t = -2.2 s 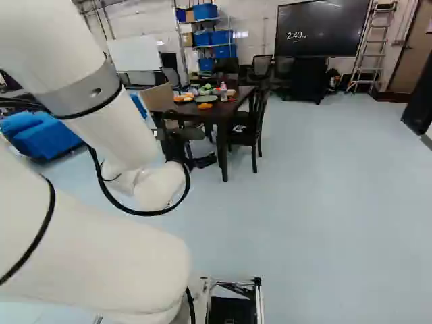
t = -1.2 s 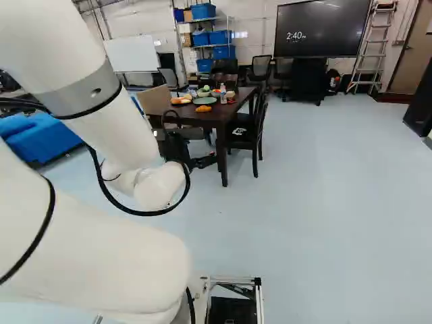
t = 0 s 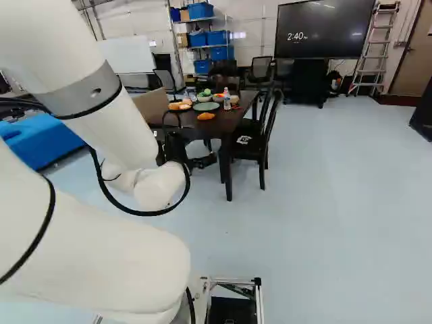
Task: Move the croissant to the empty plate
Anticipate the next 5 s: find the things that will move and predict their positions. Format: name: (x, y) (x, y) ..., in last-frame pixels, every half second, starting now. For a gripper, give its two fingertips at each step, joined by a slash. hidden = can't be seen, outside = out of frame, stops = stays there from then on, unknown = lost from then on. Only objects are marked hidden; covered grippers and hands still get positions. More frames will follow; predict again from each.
golden croissant: (206, 116) (208, 120) (210, 123) (207, 126) (196, 129) (193, 133) (194, 138) (194, 141) (193, 144) (194, 147) (195, 151)

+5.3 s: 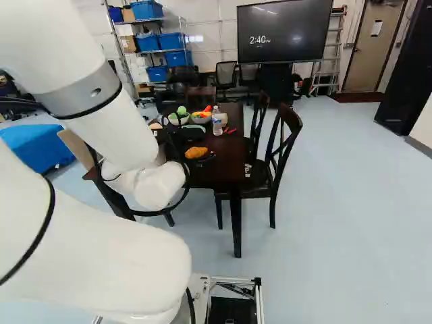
golden croissant: (196, 153) (198, 156) (199, 161) (200, 165) stops
black gripper with orange tips: (183, 153)/(214, 155) (183, 153)/(214, 155) (183, 153)/(214, 155) (183, 153)/(214, 155) (183, 153)/(214, 155) (182, 144)/(213, 145) (181, 141)/(213, 141) (180, 145)/(213, 143) (181, 155)/(214, 151) (183, 157)/(216, 154) (184, 157)/(216, 156)

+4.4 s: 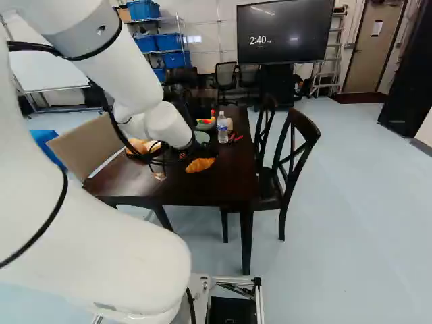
black gripper with orange tips: (182, 157)/(216, 154) (184, 157)/(216, 157) (185, 154)/(217, 155) (185, 154)/(216, 156) (185, 154)/(215, 157) (186, 152)/(215, 159) (188, 148)/(214, 159) (192, 146)/(210, 163) (196, 146)/(206, 165) (197, 148)/(205, 168) (198, 153)/(206, 171)

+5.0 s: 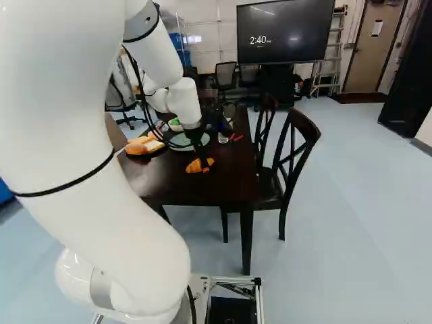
golden croissant: (200, 165) (200, 165) (200, 165) (200, 165) (200, 165) (200, 165) (199, 162) (199, 156) (198, 151) (194, 142) (188, 138)
black gripper with orange tips: (198, 153)/(206, 171) (198, 155)/(206, 172) (198, 158)/(205, 171) (199, 160)/(204, 169) (200, 161)/(204, 169) (200, 161)/(204, 169) (199, 158)/(203, 165) (199, 152)/(203, 159) (198, 146)/(202, 153) (194, 139)/(198, 145) (188, 134)/(193, 140)

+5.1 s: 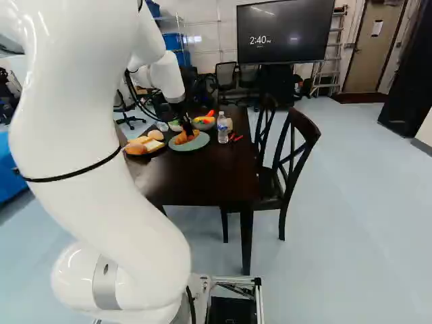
black gripper with orange tips: (187, 134)/(191, 140) (183, 130)/(187, 136) (183, 130)/(186, 135) (184, 134)/(188, 140) (185, 133)/(191, 143) (184, 127)/(190, 139) (180, 122)/(187, 136) (180, 124)/(188, 140) (181, 127)/(189, 145) (183, 132)/(191, 151) (184, 136)/(194, 156)

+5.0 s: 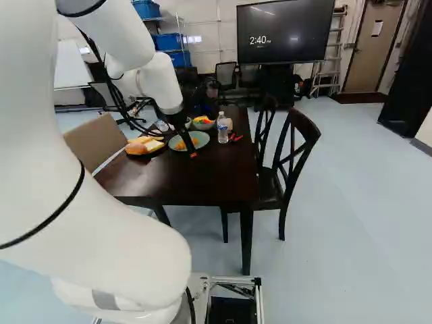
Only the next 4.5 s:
black gripper with orange tips: (184, 136)/(194, 156) (186, 138)/(195, 157) (186, 139)/(198, 157) (187, 140)/(203, 154) (187, 141)/(207, 152) (187, 142)/(210, 151) (185, 146)/(213, 153) (184, 149)/(214, 155) stops

